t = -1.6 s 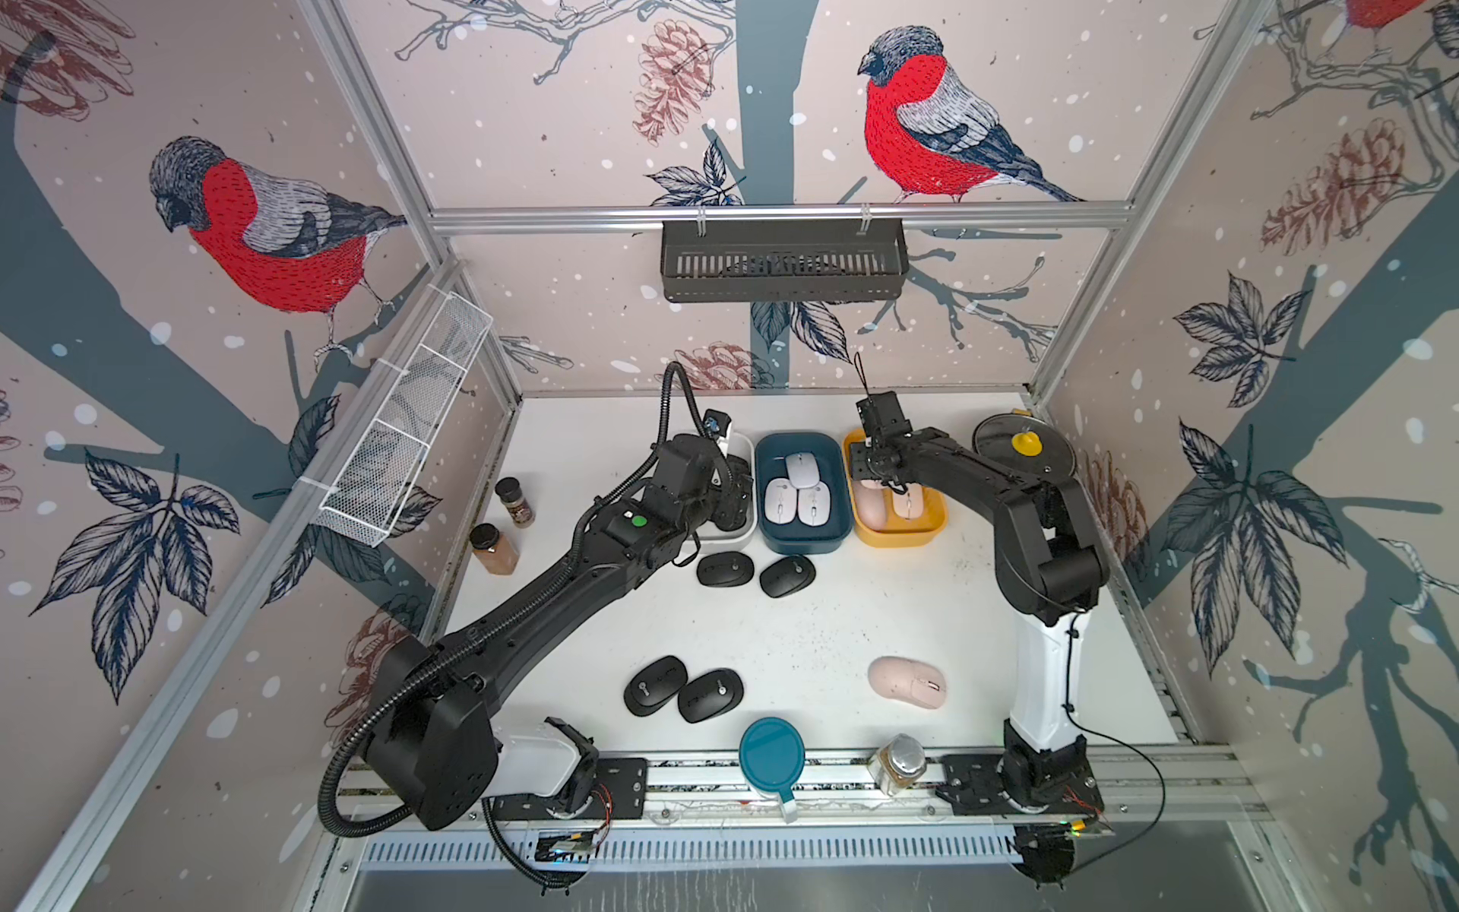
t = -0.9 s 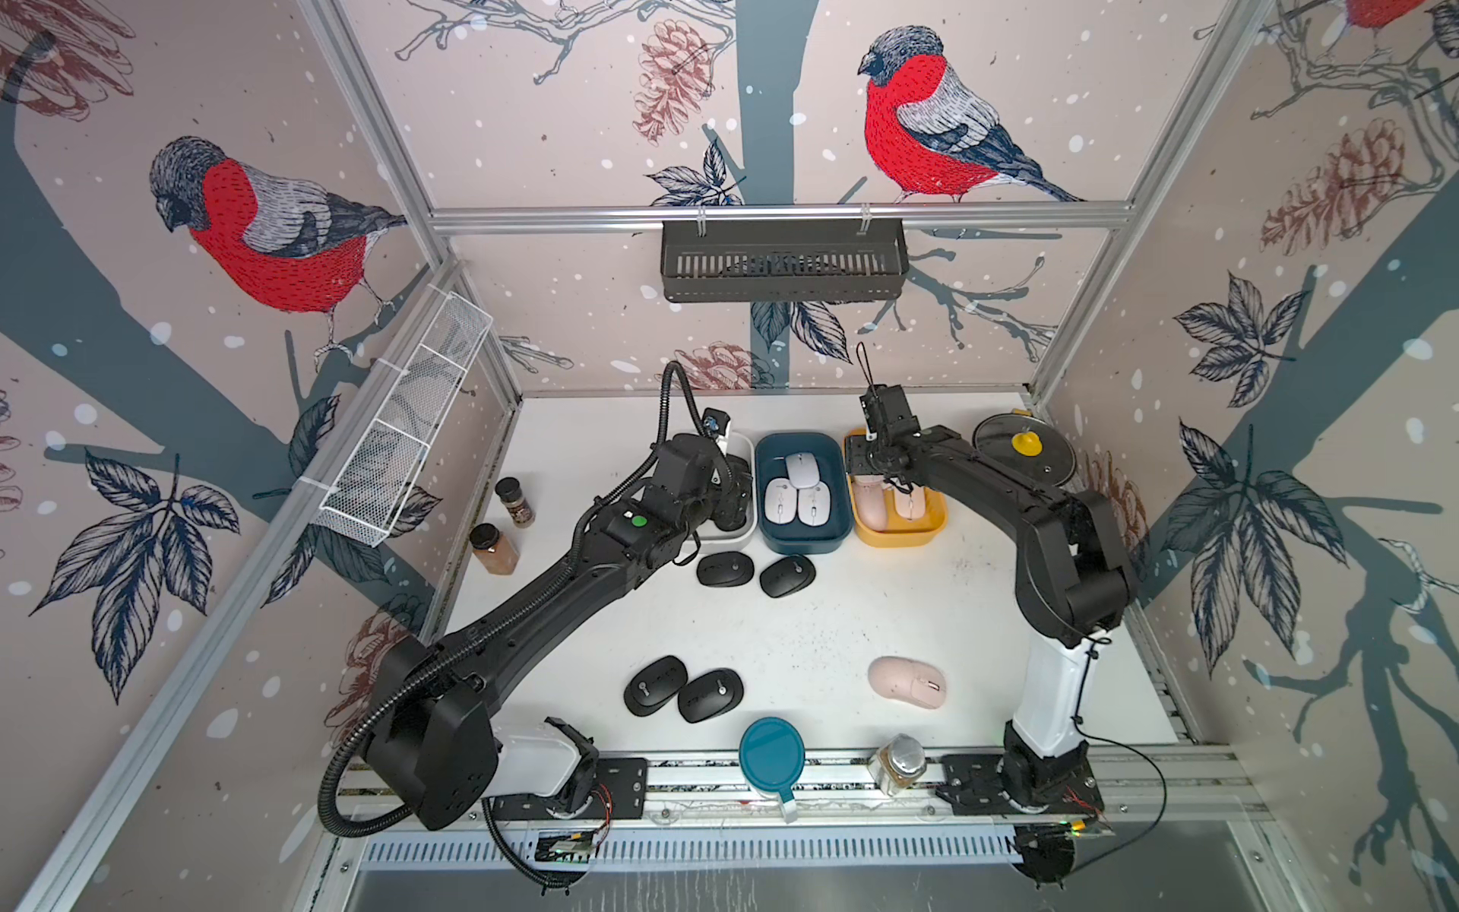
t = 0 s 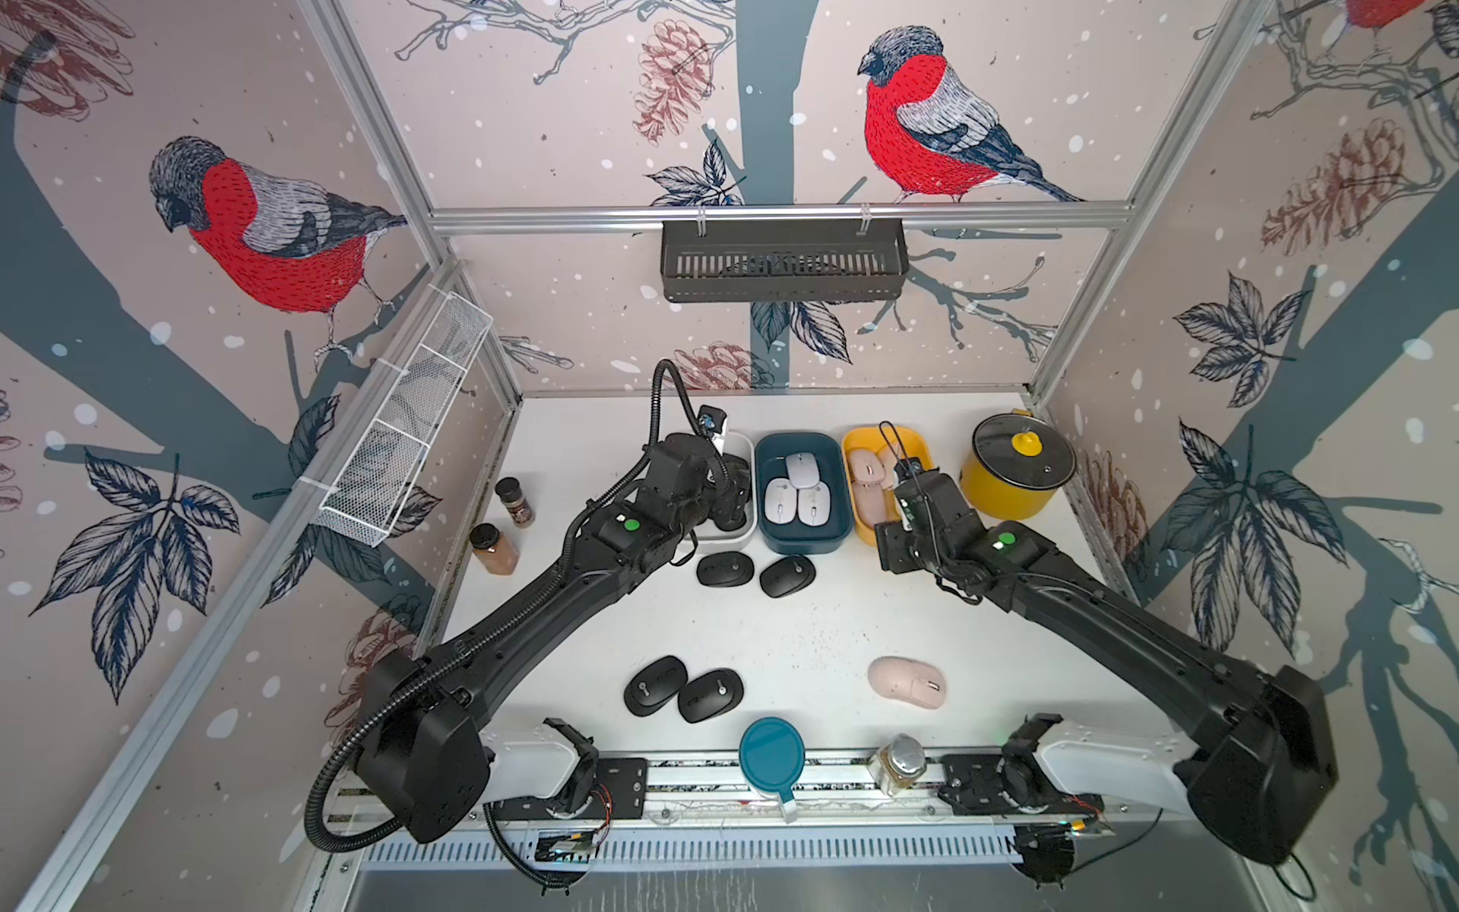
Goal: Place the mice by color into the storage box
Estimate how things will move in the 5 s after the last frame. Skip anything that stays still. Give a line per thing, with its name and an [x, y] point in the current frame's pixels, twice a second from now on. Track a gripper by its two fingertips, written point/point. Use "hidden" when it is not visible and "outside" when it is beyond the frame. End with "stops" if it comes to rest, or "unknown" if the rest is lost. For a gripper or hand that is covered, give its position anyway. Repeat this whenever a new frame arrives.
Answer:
robot's right gripper: [878, 538]/[919, 530] [859, 630]/[900, 616] [880, 676]/[928, 663] [886, 688]/[938, 675] [887, 699]/[940, 683] [888, 692]/[942, 677] [891, 668]/[946, 659] [880, 673]/[930, 665] [874, 687]/[926, 674] [879, 690]/[922, 680] [870, 641]/[909, 638]

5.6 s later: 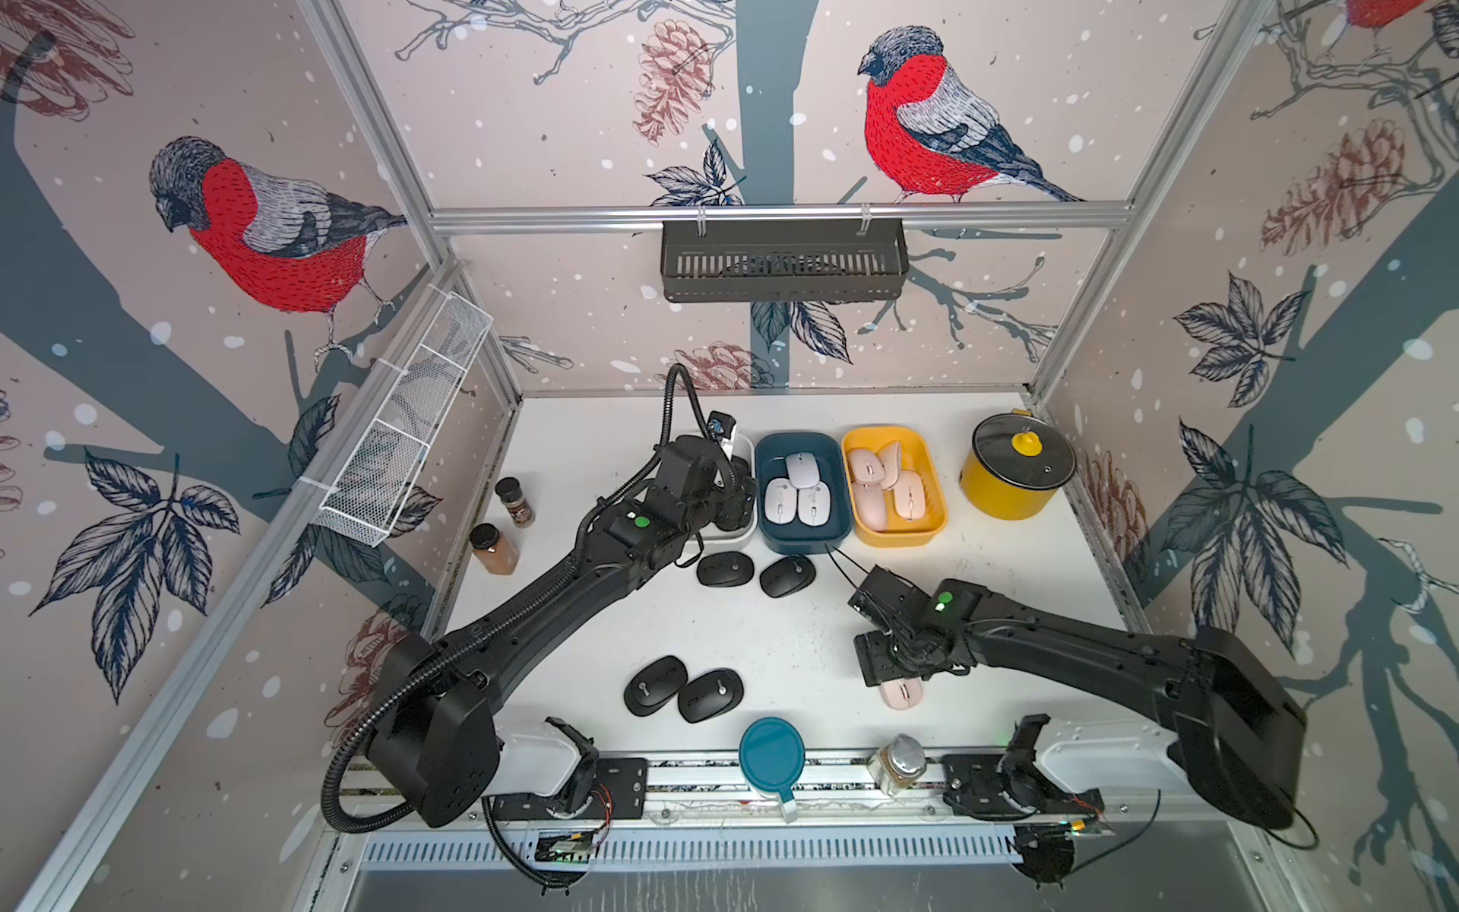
pink computer mouse: [894, 675] [896, 626] [898, 577] [902, 535] [909, 495] [902, 498] stops
robot's left gripper: [711, 468]/[755, 483] [711, 468]/[755, 483] [711, 468]/[755, 483] [709, 466]/[754, 481] [709, 467]/[754, 481] [709, 468]/[753, 482] [710, 469]/[754, 483] [742, 521]/[783, 539] [764, 576]/[801, 598] [768, 562]/[804, 585] [767, 560]/[803, 581]
robot's right gripper: [865, 667]/[913, 658] [868, 671]/[899, 666] [865, 587]/[899, 587] [892, 485]/[924, 491] [898, 474]/[928, 479] [891, 488]/[920, 492] [884, 484]/[923, 488] [872, 489]/[912, 492] [873, 501]/[913, 504] stops

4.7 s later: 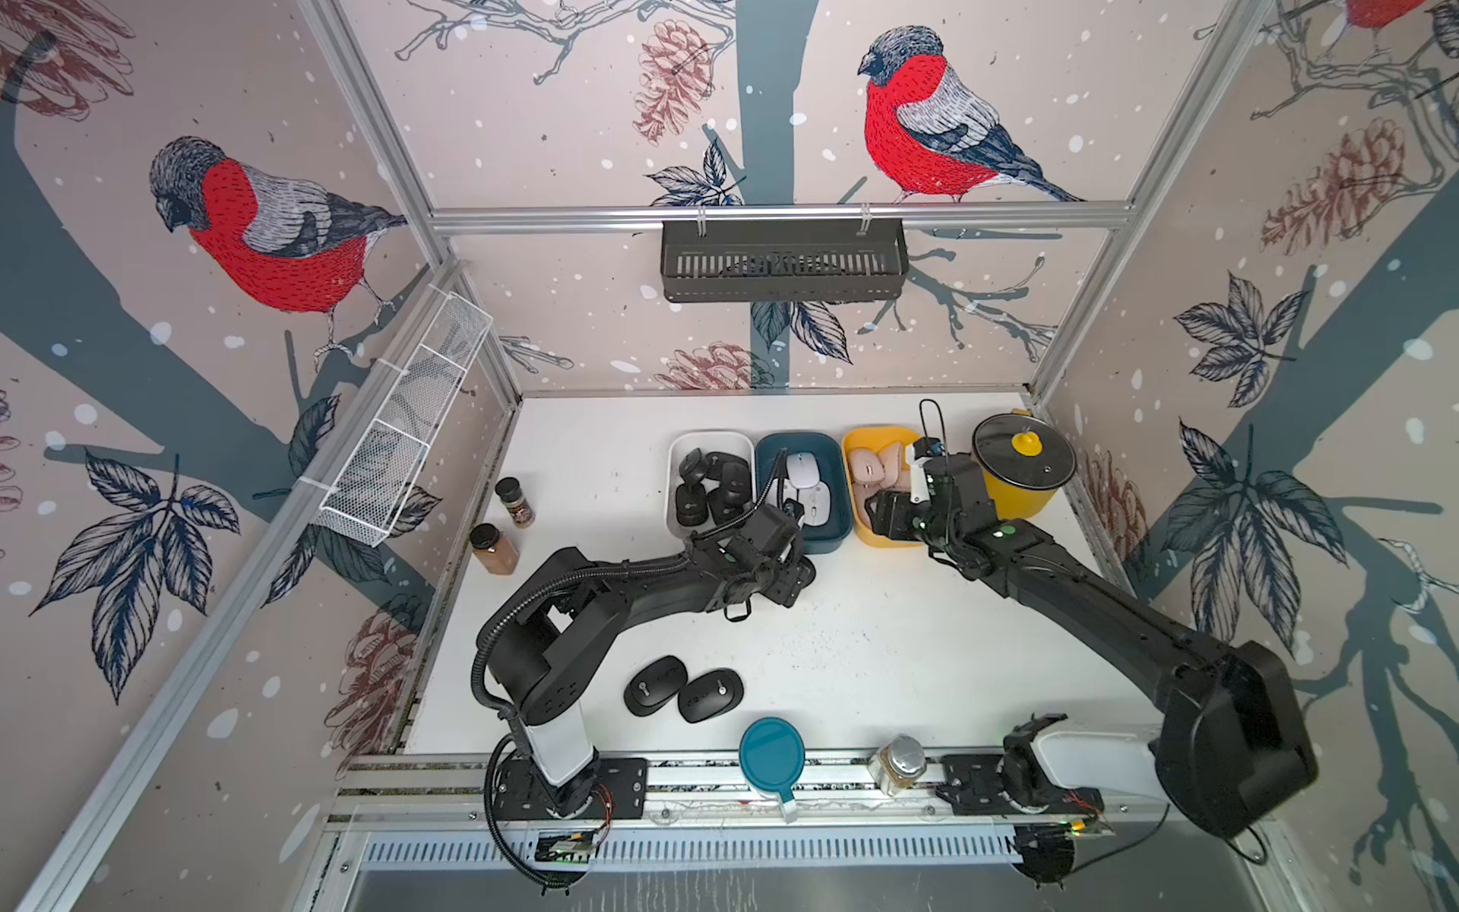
black computer mouse: [787, 575] [787, 575] [791, 579] [791, 579] hidden hidden hidden hidden [725, 511] stops
robot's left gripper: [763, 556]/[800, 578] [770, 563]/[806, 585] [777, 573]/[812, 597] [780, 570]/[809, 588] [772, 571]/[800, 589] [769, 557]/[799, 573] [755, 507]/[789, 519] [714, 479]/[749, 484] [681, 479]/[714, 478] [680, 492]/[711, 491] [681, 497]/[711, 495]

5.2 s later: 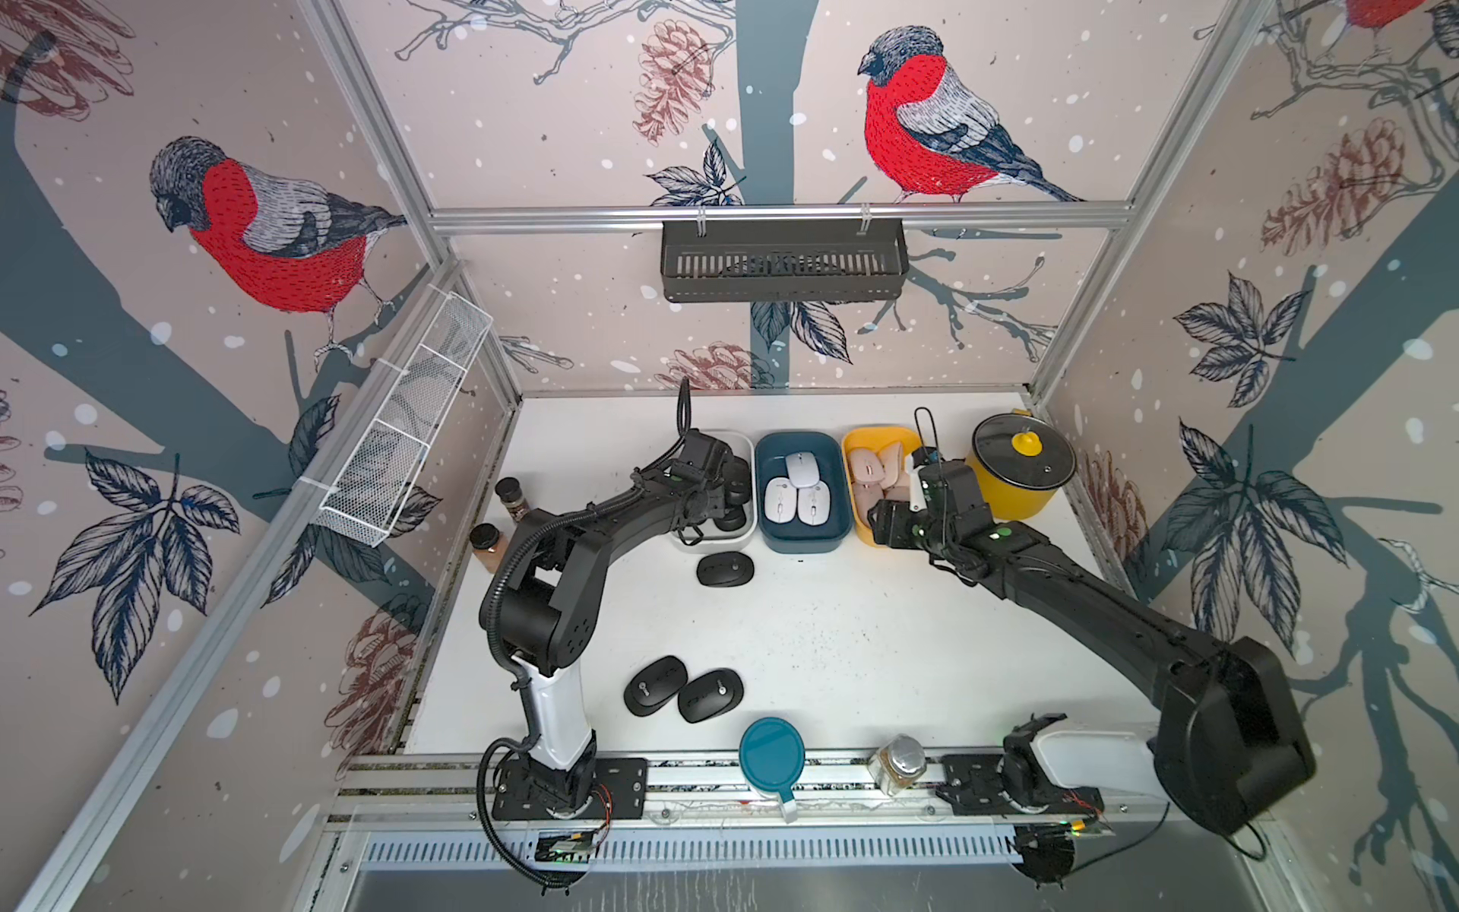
black computer mouse: [654, 684] [654, 684] [654, 684] [654, 684] [654, 684] [654, 684] [654, 684] [654, 684] [654, 680] [656, 673] [659, 652]
robot's left gripper: [682, 497]/[713, 496] [678, 487]/[716, 484] [653, 475]/[697, 470] [596, 510]/[644, 501] [579, 520]/[624, 507] [588, 522]/[632, 511] stops
robot's right gripper: [869, 514]/[908, 518] [863, 513]/[902, 515] [794, 542]/[831, 524] [709, 618]/[733, 577] [674, 685]/[683, 634] [655, 705]/[656, 652] [651, 713]/[650, 661] [642, 714]/[640, 662] [641, 705]/[640, 655] [646, 699]/[645, 654] [654, 675]/[656, 638]

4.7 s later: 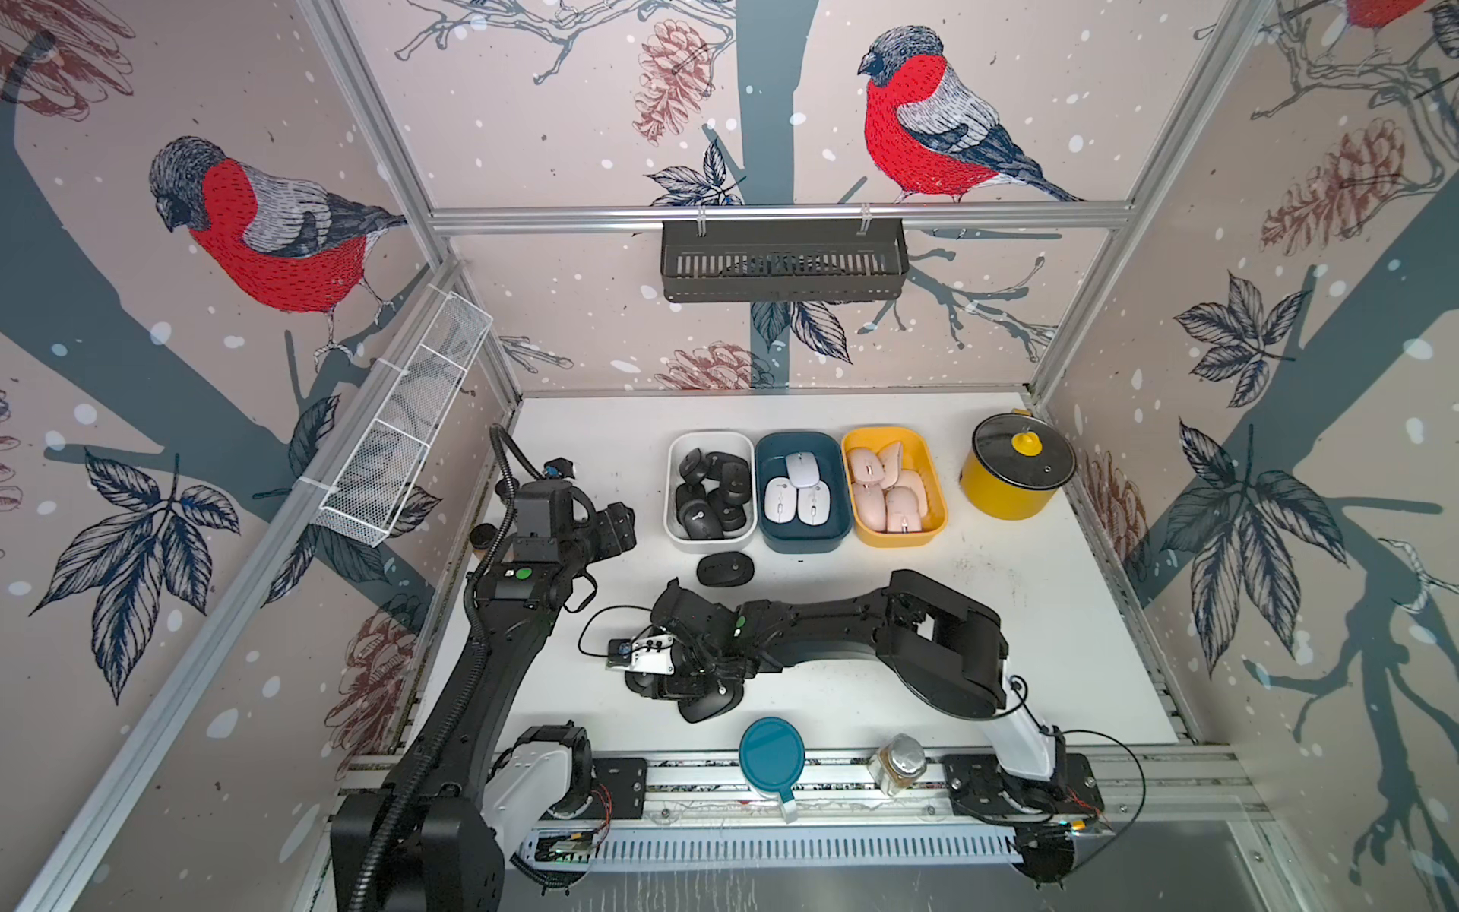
black computer mouse: [657, 670] [661, 640] [671, 605] [689, 560] [706, 515] [715, 500] stops
robot's left gripper: [590, 526]/[632, 514] [589, 527]/[631, 514] [584, 526]/[626, 512] [585, 521]/[627, 507] [588, 519]/[630, 506] [591, 520]/[632, 507] [591, 521]/[632, 508] [593, 523]/[634, 509] [614, 518]/[655, 511] [672, 591]/[712, 592] [680, 662]/[723, 666]
robot's right gripper: [646, 693]/[646, 654] [649, 662]/[653, 625] [655, 630]/[664, 594] [677, 569]/[692, 539] [687, 508]/[708, 485] [695, 500]/[719, 482] [703, 501]/[727, 485] [701, 501]/[729, 483] [704, 483]/[736, 461] [748, 507]/[779, 487] [751, 507]/[780, 488]

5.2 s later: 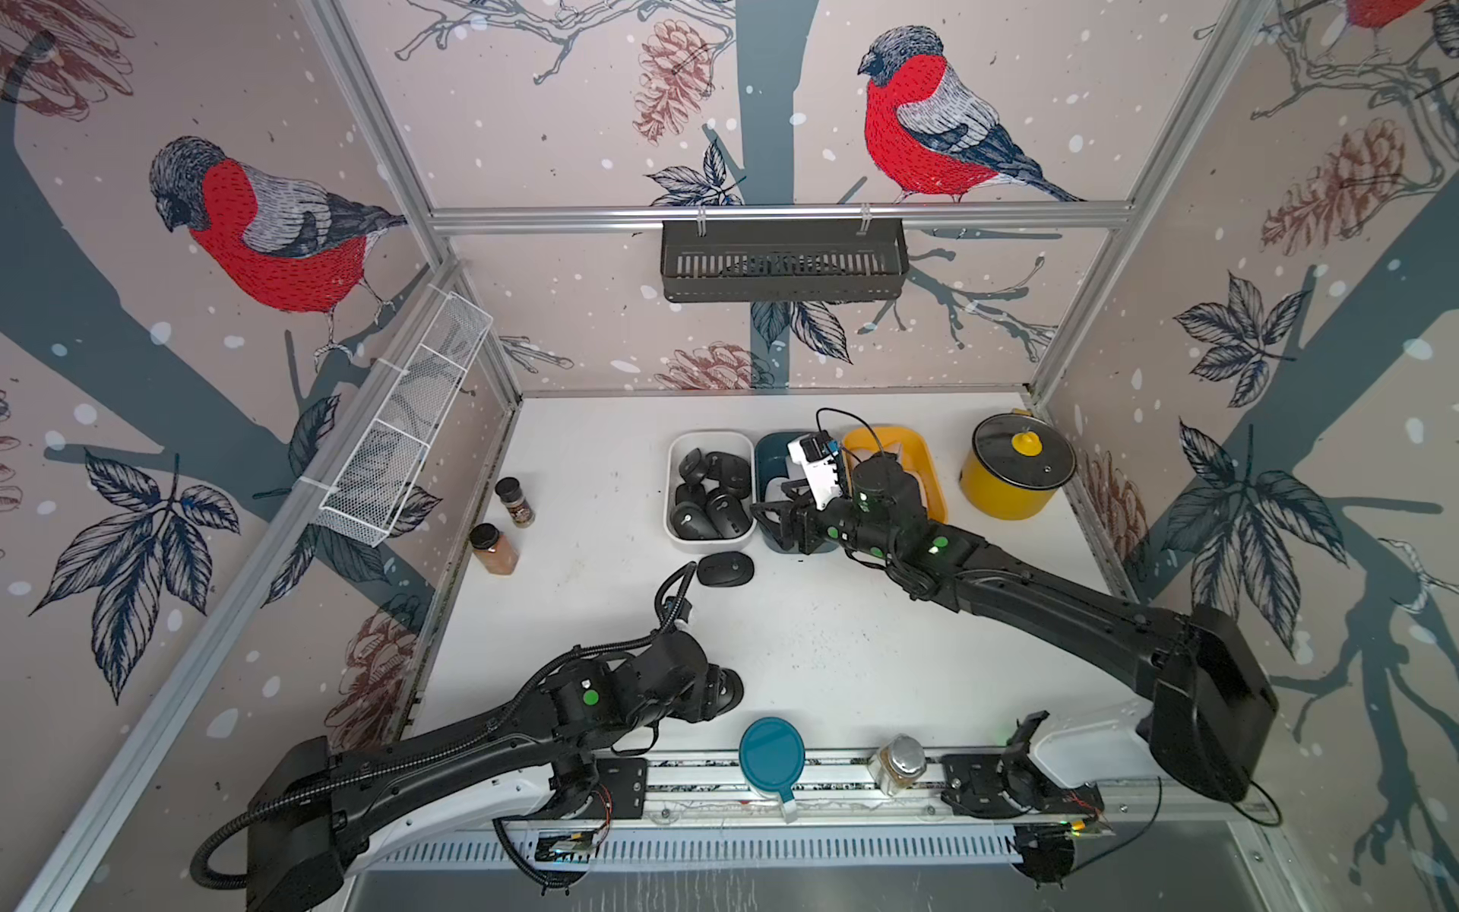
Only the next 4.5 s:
robot's left gripper: [680, 674]/[723, 681] [686, 682]/[731, 695] [690, 686]/[736, 704] [681, 686]/[729, 704] [671, 679]/[720, 693] [668, 669]/[715, 680] [676, 670]/[718, 681] [691, 668]/[725, 677] [690, 632]/[727, 639] [669, 523]/[706, 524]
robot's right gripper: [752, 508]/[781, 488] [750, 511]/[778, 492] [748, 512]/[775, 494] [745, 513]/[771, 495] [740, 513]/[765, 495] [740, 511]/[764, 493] [743, 510]/[767, 494] [749, 511]/[773, 496] [763, 499]/[787, 485] [797, 499]/[823, 489]

